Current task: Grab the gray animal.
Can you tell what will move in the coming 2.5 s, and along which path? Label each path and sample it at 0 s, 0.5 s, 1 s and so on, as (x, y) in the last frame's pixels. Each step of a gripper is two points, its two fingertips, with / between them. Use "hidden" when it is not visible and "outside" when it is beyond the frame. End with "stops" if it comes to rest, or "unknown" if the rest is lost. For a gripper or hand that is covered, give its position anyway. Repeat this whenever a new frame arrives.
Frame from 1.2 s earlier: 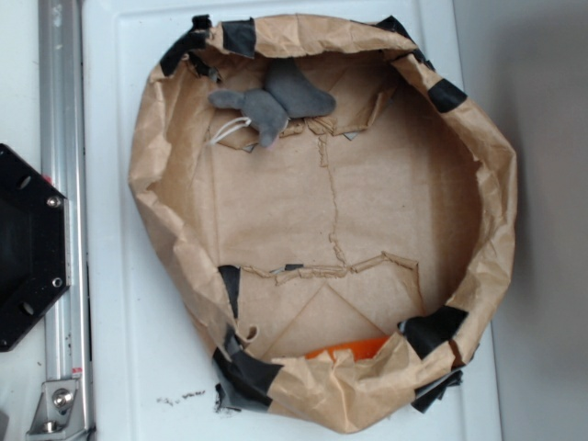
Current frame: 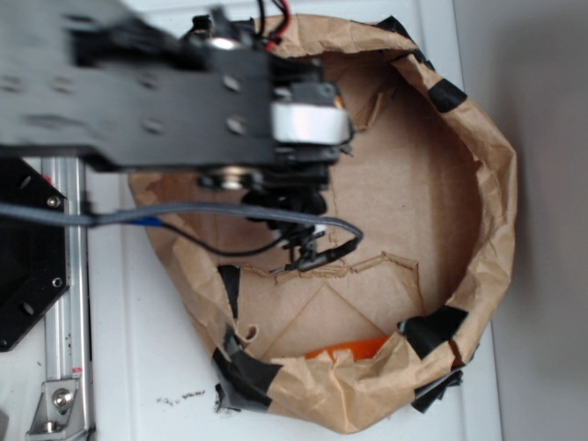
gray plush elephant: hidden hidden (276, 101) (279, 104) (285, 110) (300, 129)
robot's right gripper: (266, 114)/(302, 207) (248, 76)/(279, 159) (238, 62)/(267, 143) (261, 51)/(295, 125) (300, 54)/(327, 108) (289, 101)/(308, 165)

